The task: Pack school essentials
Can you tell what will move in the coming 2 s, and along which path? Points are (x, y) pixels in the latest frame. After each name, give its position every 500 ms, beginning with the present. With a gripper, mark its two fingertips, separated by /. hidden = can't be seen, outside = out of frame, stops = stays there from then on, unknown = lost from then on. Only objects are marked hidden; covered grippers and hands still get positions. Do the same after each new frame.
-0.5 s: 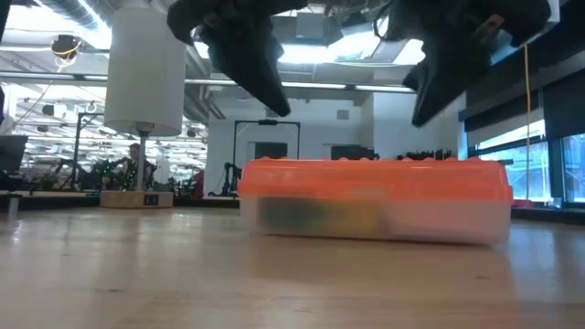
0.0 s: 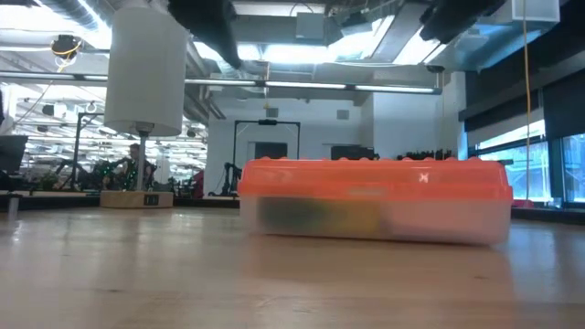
robot's left gripper: (242, 67)/(242, 67) (180, 60)/(180, 60) (149, 58)/(149, 58) (132, 56)/(132, 56) (137, 83)/(137, 83)
robot's right gripper: (424, 35)/(424, 36) (458, 32)/(458, 32) (488, 24)/(488, 25) (493, 46)/(493, 46) (485, 78)/(484, 78)

